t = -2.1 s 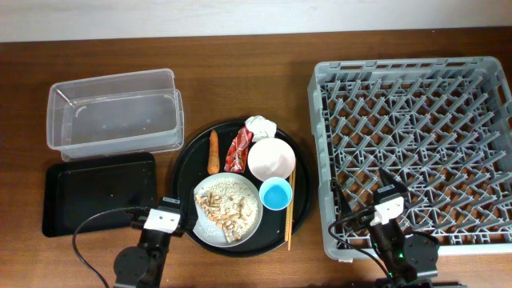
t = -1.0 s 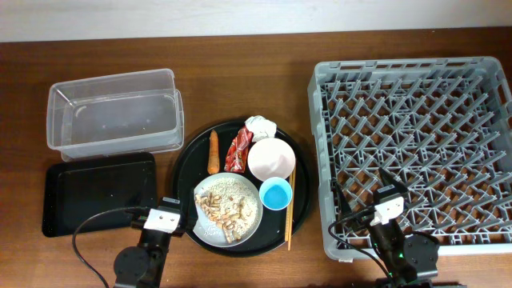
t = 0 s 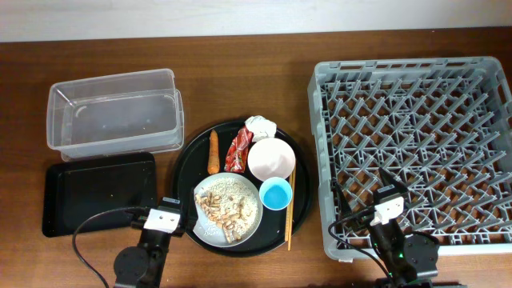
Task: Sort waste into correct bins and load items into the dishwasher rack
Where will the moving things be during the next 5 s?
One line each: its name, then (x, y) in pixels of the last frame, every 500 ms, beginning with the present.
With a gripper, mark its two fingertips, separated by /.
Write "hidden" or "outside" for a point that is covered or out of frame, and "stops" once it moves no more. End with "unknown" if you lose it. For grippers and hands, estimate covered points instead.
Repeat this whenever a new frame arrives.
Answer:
blue cup: (276, 194) (276, 194) (276, 194) (276, 194) (276, 194) (276, 194) (276, 194) (276, 194) (277, 196) (278, 198) (267, 177)
robot's left gripper: (148, 180)/(191, 190) (148, 180)/(191, 190) (147, 180)/(191, 190) (146, 180)/(190, 189) (155, 170)/(201, 187) (153, 149)/(200, 168) (180, 128)/(220, 146) (147, 138)/(189, 134) (193, 156)/(223, 161) (257, 185)/(274, 195) (264, 188)/(264, 188)
robot's right gripper: (338, 185)/(378, 171) (338, 185)/(378, 171) (338, 185)/(378, 171) (338, 185)/(377, 171) (333, 190)/(370, 171) (334, 152)/(373, 139) (288, 180)/(321, 167) (286, 181)/(309, 175) (290, 166)/(314, 161) (338, 142)/(370, 148) (330, 147)/(362, 153)

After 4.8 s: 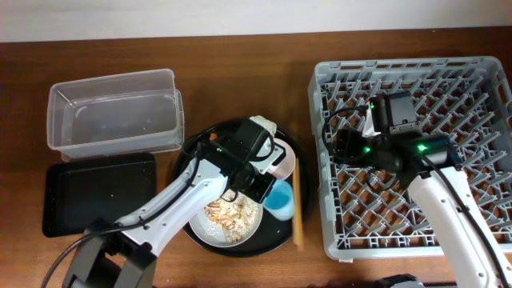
blue cup: (278, 199) (250, 143) (244, 124) (247, 121) (249, 119) (308, 120) (402, 148) (433, 179) (434, 185) stops
robot's left gripper: (267, 190)/(268, 190) (236, 137)/(236, 137) (222, 118)/(222, 118) (222, 119)/(222, 119) (223, 117)/(221, 121) (215, 112)/(220, 119) (210, 112)/(221, 118) (210, 116)/(221, 120) (198, 118)/(218, 118) (147, 132)/(188, 126) (142, 135)/(184, 127)
robot's right gripper: (333, 147)/(364, 153) (320, 147)/(352, 151) (267, 143)/(276, 121) (252, 152)/(253, 122) (248, 146)/(250, 125) (313, 120)/(327, 114) (428, 158)/(446, 171) (427, 162)/(454, 186) (349, 130)/(387, 132) (288, 150)/(308, 150) (287, 148)/(296, 148)

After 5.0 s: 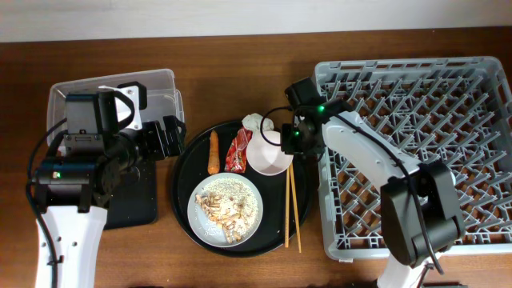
pink bowl: (270, 153) (269, 149) hidden (466, 101) (436, 110) (419, 109) stops
wooden chopstick: (296, 206) (296, 206) (296, 206) (296, 206) (296, 206) (296, 206) (296, 206) (296, 206) (296, 206) (300, 203) (331, 161)
wooden chopstick: (288, 202) (288, 202) (288, 202) (288, 202) (288, 202) (288, 202) (288, 202) (288, 202) (288, 202) (270, 205) (266, 206)
robot's right gripper: (287, 148)/(296, 148) (292, 147)/(292, 147) (416, 95)/(416, 95) (468, 111)/(468, 111) (439, 114)/(439, 114) (393, 122)/(428, 117) (318, 130)/(346, 126) (288, 189)/(296, 187) (293, 200)/(302, 198) (299, 199)/(299, 199) (331, 138)/(331, 138)

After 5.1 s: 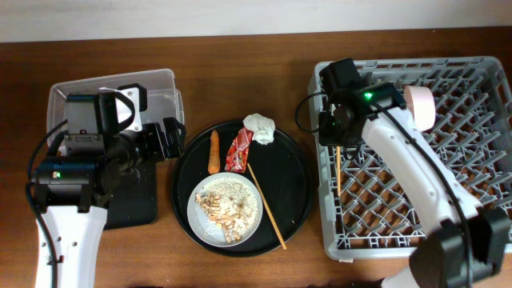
wooden chopstick: (266, 206) (266, 206) (266, 206) (267, 206) (270, 206) (287, 187) (316, 165) (332, 153) stops
robot's right gripper: (337, 137)/(337, 137) (301, 154)/(318, 150) (270, 214)/(282, 204) (274, 230)/(286, 219) (282, 232)/(285, 229) (297, 174)/(297, 173) (337, 161)/(345, 160) (326, 132)/(341, 131) (326, 133)/(373, 125) (320, 131)/(365, 124) (331, 130)/(378, 118)

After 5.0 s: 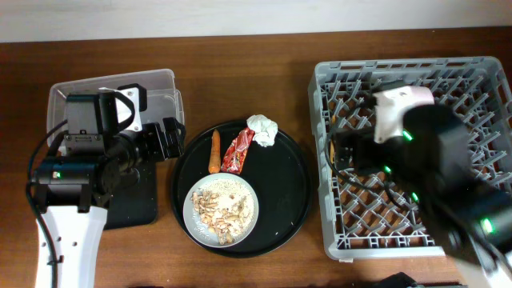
crumpled white napkin: (262, 130) (262, 130) (262, 130) (262, 130) (262, 130) (263, 130) (263, 130) (263, 130) (264, 130) (266, 130) (273, 127)
robot's left gripper: (142, 138)/(184, 130) (142, 138)/(184, 130) (142, 138)/(184, 130) (142, 138)/(184, 130) (175, 120)/(213, 114) (240, 121)/(268, 126) (252, 121)/(266, 124) (260, 125)/(260, 125) (248, 103)/(262, 105) (257, 141)/(279, 147) (262, 138)/(262, 138)
robot's right gripper: (331, 130)/(378, 118) (337, 183)/(378, 170) (331, 187)/(370, 175) stops

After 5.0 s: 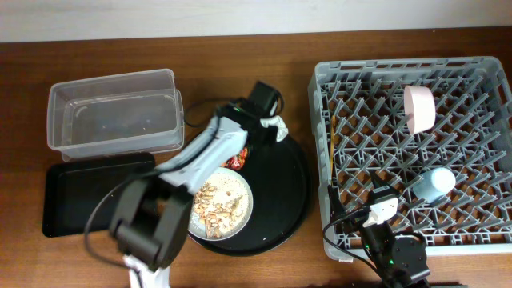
crumpled white napkin: (273, 127) hidden hidden (154, 125) stops
red wrapper: (239, 148) (239, 147) (239, 147) (239, 147) (242, 148) (192, 135) (155, 125) (150, 118) stops
robot's left gripper: (262, 138)/(262, 138) (163, 114)/(163, 114) (166, 124)/(192, 118) (238, 145)/(258, 150) (248, 147)/(248, 147) (183, 102)/(183, 102) (161, 113)/(180, 110) (218, 159)/(235, 162) (214, 165)/(228, 167) (214, 134)/(234, 135) (205, 159)/(225, 158)

